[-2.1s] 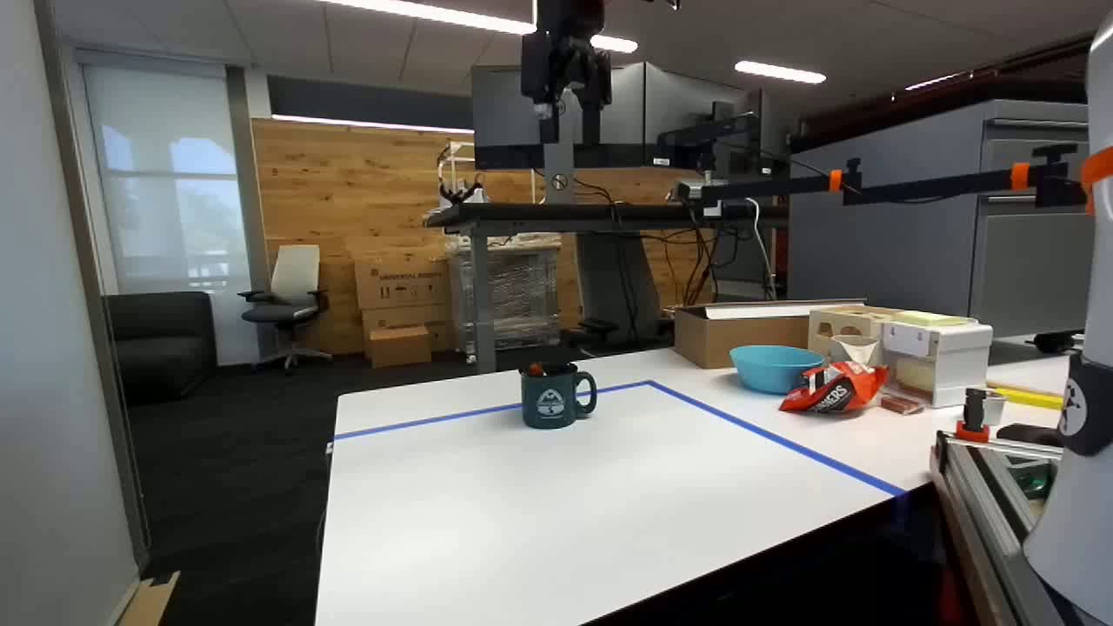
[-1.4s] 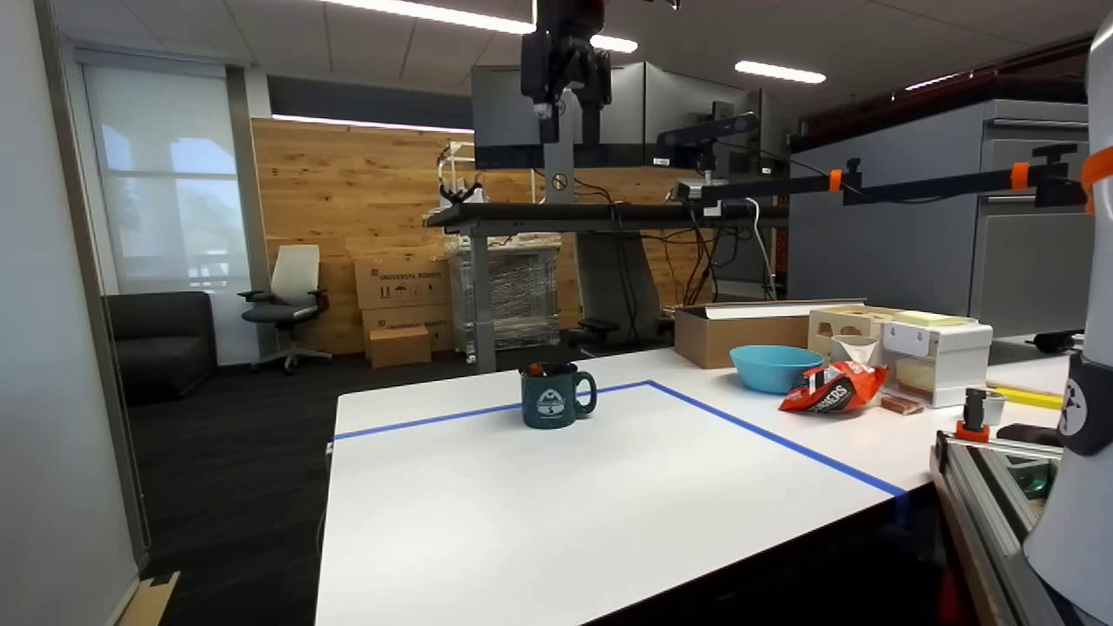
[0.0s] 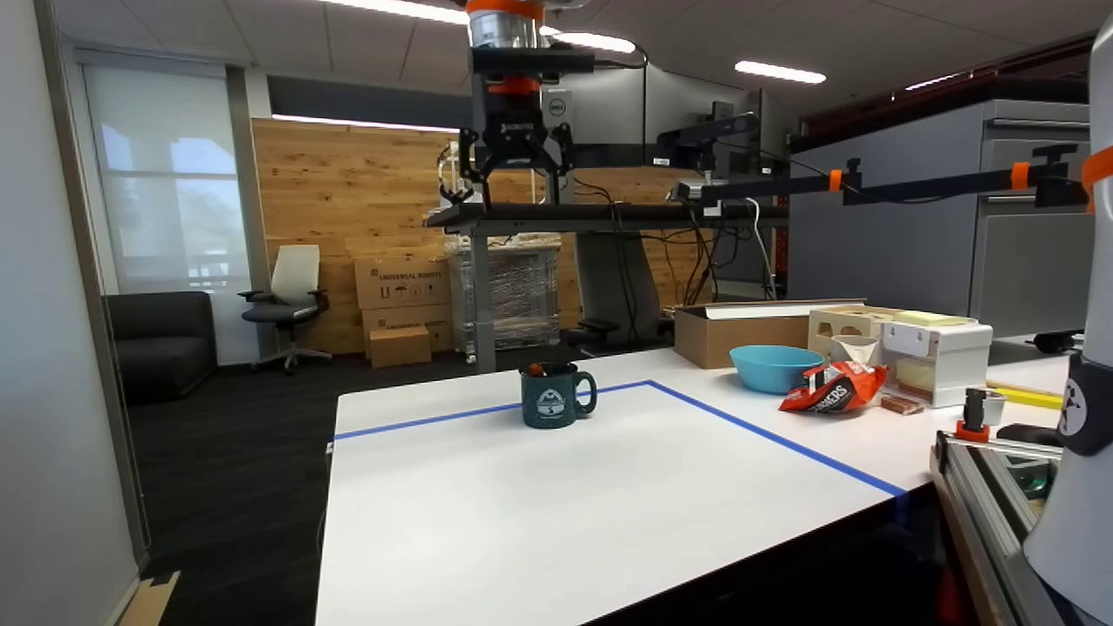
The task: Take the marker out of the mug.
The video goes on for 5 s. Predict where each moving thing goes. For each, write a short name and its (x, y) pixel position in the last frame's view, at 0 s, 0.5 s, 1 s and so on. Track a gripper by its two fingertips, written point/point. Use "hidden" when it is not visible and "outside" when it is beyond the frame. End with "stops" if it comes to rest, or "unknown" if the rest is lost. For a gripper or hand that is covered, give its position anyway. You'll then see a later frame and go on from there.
gripper: (555, 205)/(494, 211) (564, 232)/(511, 242) (563, 256)/(518, 274) (559, 269)/(518, 284) (578, 296)/(543, 314) (577, 300)/(544, 319) (554, 307)/(521, 309) (563, 337)/(528, 334) (558, 361)/(525, 357) (541, 364)/(528, 362) (544, 371)/(537, 370)

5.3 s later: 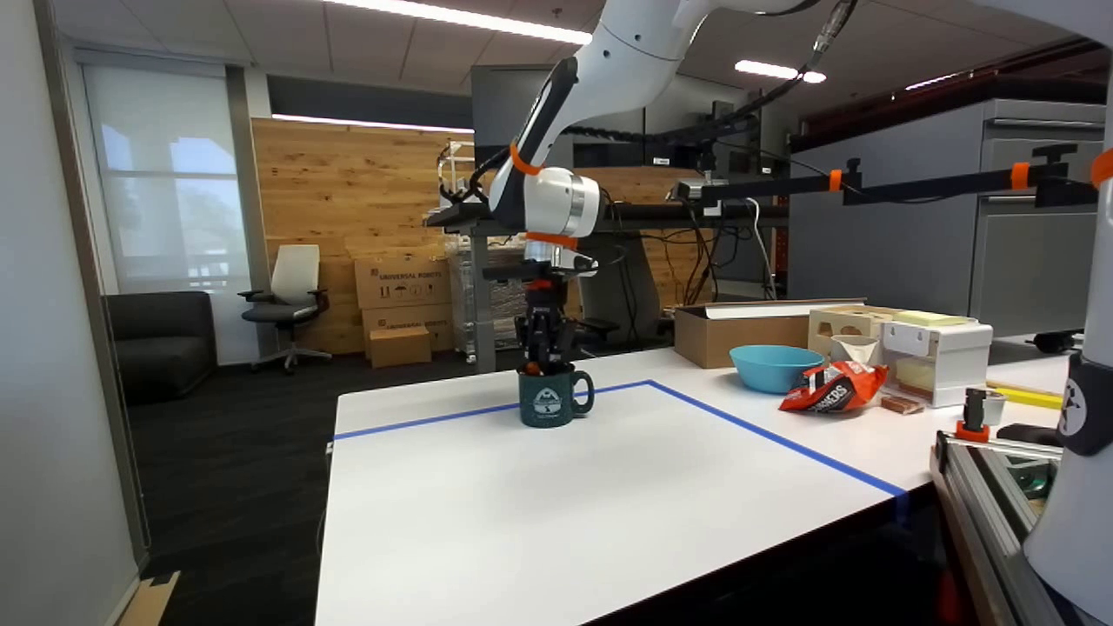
marker with red cap: (543, 388) (541, 388) (541, 388) (539, 388) (539, 388) (525, 375) (512, 363) (507, 375) (524, 413) (536, 422) (537, 447)
gripper: (552, 374)/(535, 372) (550, 375)/(536, 373) (552, 378)/(535, 376) (551, 380)/(535, 378) (546, 386)/(539, 385) (525, 361)/(517, 359) (509, 323)/(501, 321) (511, 379)/(500, 378) (531, 416)/(518, 415) (543, 424)/(532, 425) (558, 431)/(529, 433)

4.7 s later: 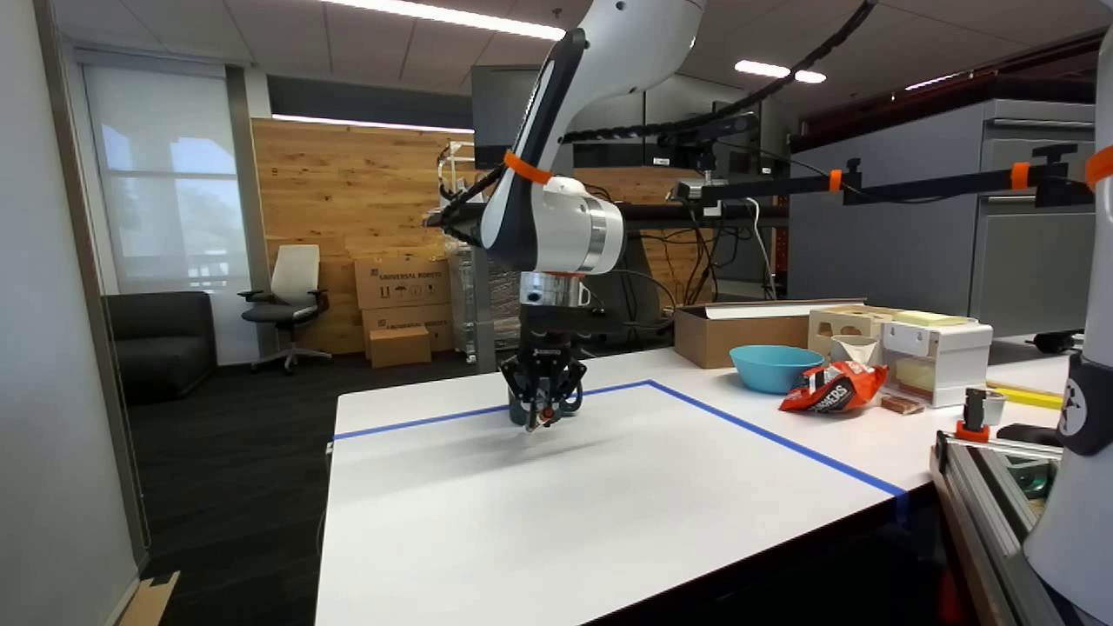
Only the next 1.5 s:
marker with red cap: (539, 423) (537, 446) (543, 443) (550, 440)
gripper: (545, 424)/(532, 424) (563, 428)/(521, 431) (545, 399)/(491, 395) (532, 343)/(480, 332)

